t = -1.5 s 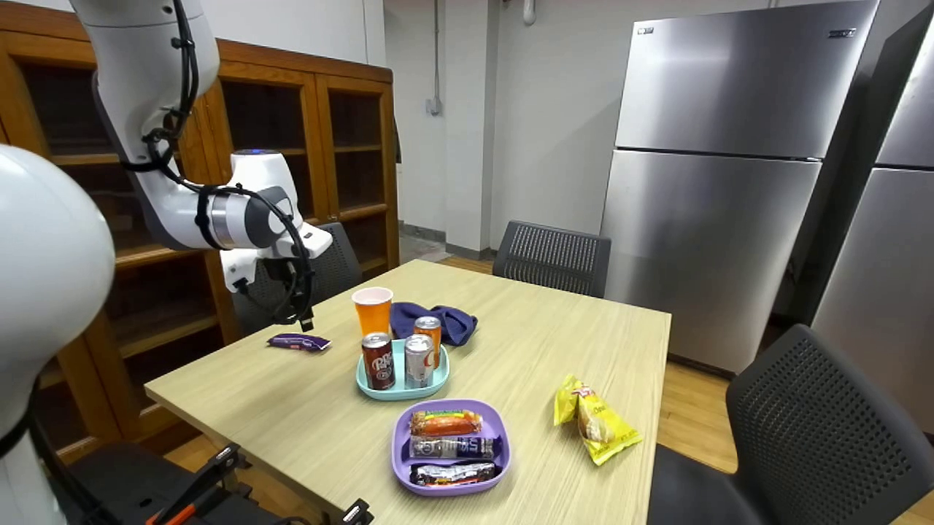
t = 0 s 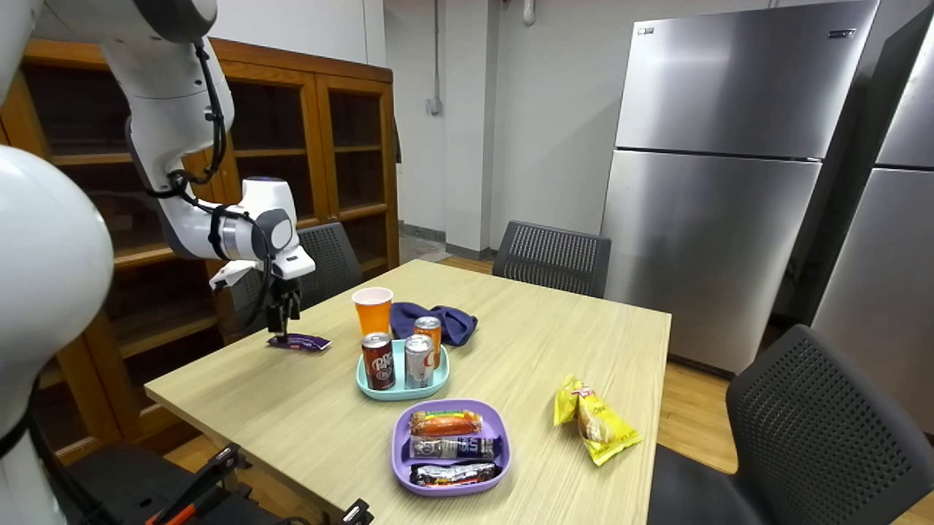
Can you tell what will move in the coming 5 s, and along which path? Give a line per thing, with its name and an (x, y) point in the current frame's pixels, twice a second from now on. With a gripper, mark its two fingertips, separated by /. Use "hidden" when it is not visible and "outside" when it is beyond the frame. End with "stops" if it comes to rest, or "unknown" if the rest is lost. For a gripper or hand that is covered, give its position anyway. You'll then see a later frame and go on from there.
purple wrapped candy bar: (299, 343) (299, 343) (299, 343) (296, 340) (286, 328) (280, 314) (293, 307) (308, 300) (333, 299) (364, 307) (402, 326)
gripper: (287, 340)/(295, 319) (288, 348)/(300, 326) (292, 346)/(299, 336) (295, 342)/(297, 339) (286, 329)/(287, 326) (279, 315)/(281, 312) (281, 305)/(283, 302) (310, 301)/(311, 297) (332, 297)/(333, 293) (362, 309)/(364, 304) (399, 329)/(402, 324)

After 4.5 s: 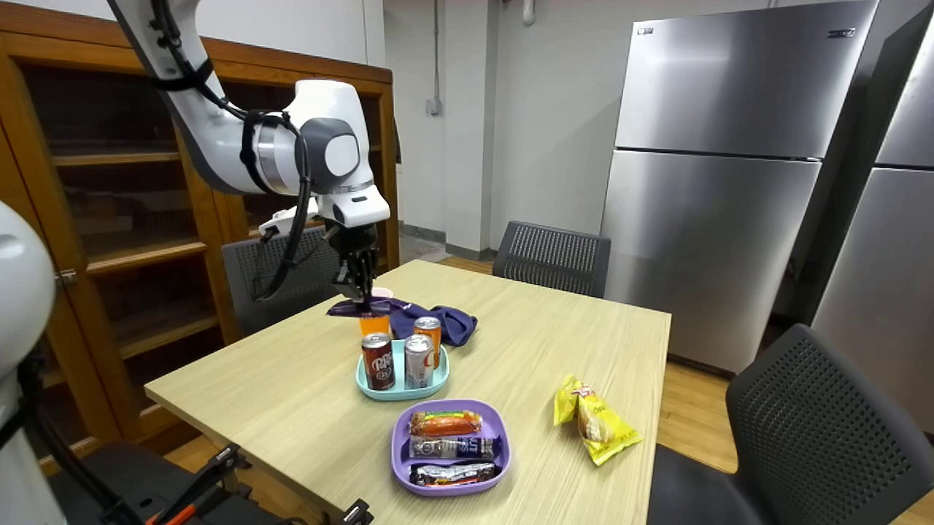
purple wrapped candy bar: (366, 308) (405, 327) (427, 356) (439, 381) (447, 403) (455, 426) (456, 431) stops
gripper: (364, 310)/(367, 306) (402, 331)/(404, 326) (430, 358)/(432, 353) (443, 394)/(443, 389) (453, 426)/(453, 421) (456, 426)/(457, 407) (454, 398)/(455, 367) (429, 378)/(423, 346) (381, 368)/(360, 341) (365, 366)/(335, 344) (365, 366)/(334, 344)

